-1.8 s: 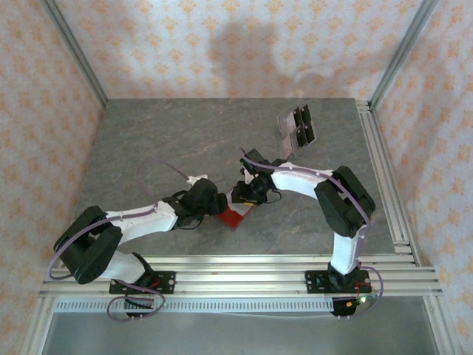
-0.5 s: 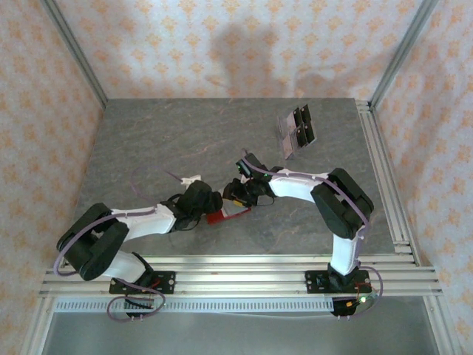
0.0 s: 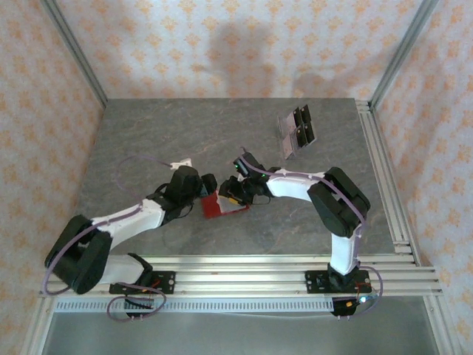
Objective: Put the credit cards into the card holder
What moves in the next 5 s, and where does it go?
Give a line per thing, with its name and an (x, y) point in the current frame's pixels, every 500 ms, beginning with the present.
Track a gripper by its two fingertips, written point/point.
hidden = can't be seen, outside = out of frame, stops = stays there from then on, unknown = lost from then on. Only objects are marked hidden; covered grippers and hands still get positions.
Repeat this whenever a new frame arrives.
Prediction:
red card holder: (224, 201) (222, 203) (222, 203) (221, 203) (221, 203) (221, 203) (220, 203) (219, 203) (220, 204) (232, 201) (238, 198)
robot's left gripper: (196, 184)/(212, 180) (198, 198)/(211, 197) (203, 209)/(217, 210) (207, 204)/(220, 206) (207, 206)/(220, 208) (207, 206)/(219, 208) (204, 199)/(221, 201) (188, 191)/(212, 189) (182, 192)/(207, 188) (191, 193)/(216, 190) (196, 184)/(222, 182)
robot's right gripper: (221, 195)/(229, 200) (219, 198)/(227, 203) (218, 197)/(226, 202) (217, 198)/(226, 202) (222, 190)/(230, 195) (225, 191)/(233, 195) (220, 193)/(228, 198) (206, 188)/(214, 192) (203, 195)/(212, 199) (218, 191)/(227, 195) (242, 140)/(252, 143)

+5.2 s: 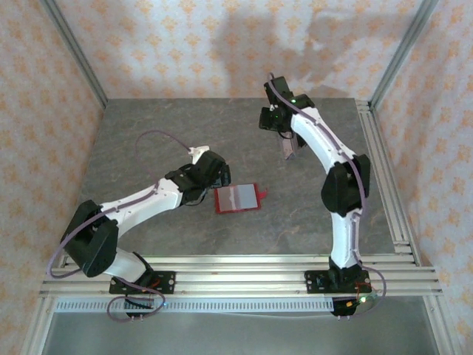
pale pink credit card: hidden hidden hidden hidden hidden hidden hidden hidden hidden (266, 129) (257, 163)
robot's left gripper: (196, 175)/(223, 172) (193, 172)/(219, 168) (193, 172)/(219, 169) (193, 173)/(219, 169) (194, 174)/(220, 170) (195, 175)/(221, 172) (195, 175)/(221, 172) (196, 173)/(222, 170) (189, 170)/(216, 168) (183, 183)/(210, 182) (184, 197)/(210, 197)
robot's right gripper: (264, 124)/(274, 126) (273, 127)/(279, 126) (277, 129)/(280, 128) (282, 128)/(282, 128) (280, 128)/(283, 128) (281, 126)/(284, 125) (282, 125)/(282, 125) (280, 123)/(280, 123) (279, 102)/(279, 102) (271, 130)/(271, 130) (259, 200)/(259, 200)

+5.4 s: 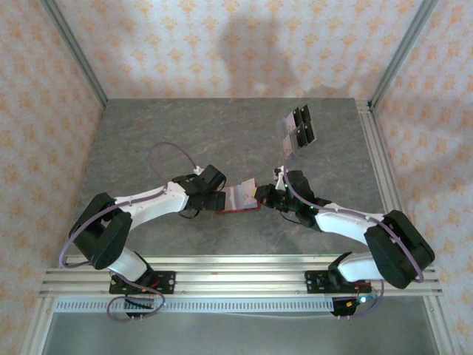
pale pink credit card: (250, 190) (247, 192) (244, 194) (241, 193) (239, 192) (238, 194) (238, 197) stops
robot's right gripper: (254, 193)/(254, 193) (250, 194)/(250, 194) (247, 196)/(247, 196) (246, 195)/(246, 195) (244, 193)/(244, 193) (243, 195)/(243, 195) (243, 198)/(243, 198) (241, 198)/(241, 198) (239, 197)/(239, 197) (238, 197)/(239, 198) (236, 194)/(243, 199)

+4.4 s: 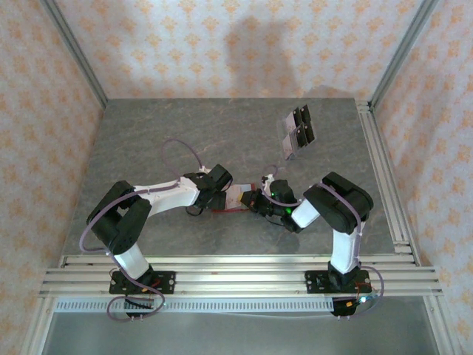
robot's left gripper: (192, 198)/(217, 201) (192, 198)/(217, 201) (192, 197)/(217, 201) (189, 187)/(215, 189) (182, 196)/(209, 198) (184, 199)/(210, 200) (185, 199)/(210, 201) (185, 200)/(211, 201) (179, 197)/(205, 197) stops
robot's right gripper: (239, 198)/(239, 198) (236, 195)/(241, 199) (242, 189)/(249, 193) (248, 188)/(248, 188) (247, 196)/(247, 196) (244, 196)/(244, 196) (238, 196)/(238, 196) (229, 196)/(229, 196) (234, 188)/(234, 188) (238, 193)/(238, 193) (237, 198)/(237, 198)

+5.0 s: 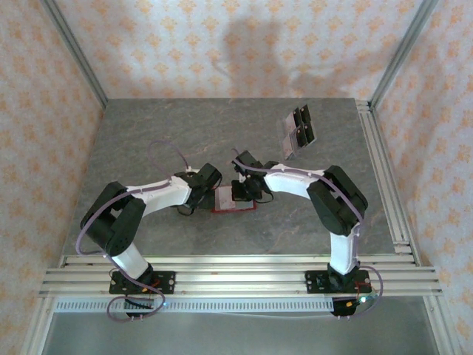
robot's right gripper: (237, 198)/(237, 198) (231, 198)/(231, 198) (229, 198)/(229, 198) (240, 197)/(240, 197) (248, 195)/(248, 195) (247, 192)/(247, 192) (237, 193)/(237, 193) (237, 196)/(237, 196) (232, 199)/(232, 199) (234, 193)/(234, 193) (238, 197)/(238, 197)

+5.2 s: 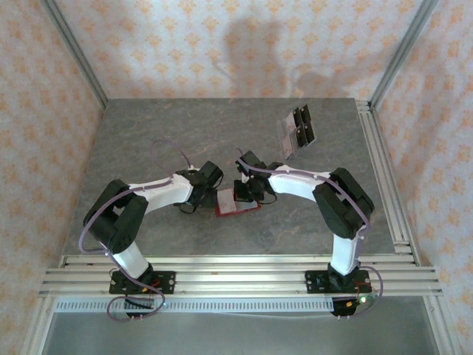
robot's right gripper: (238, 198)/(238, 198) (236, 202)/(236, 202) (237, 202)/(237, 202) (236, 203)/(236, 203) (235, 206)/(235, 206) (232, 206)/(232, 206) (230, 207)/(230, 207) (230, 207)/(230, 207) (230, 207)/(230, 207) (228, 207)/(228, 207) (237, 187)/(246, 188)

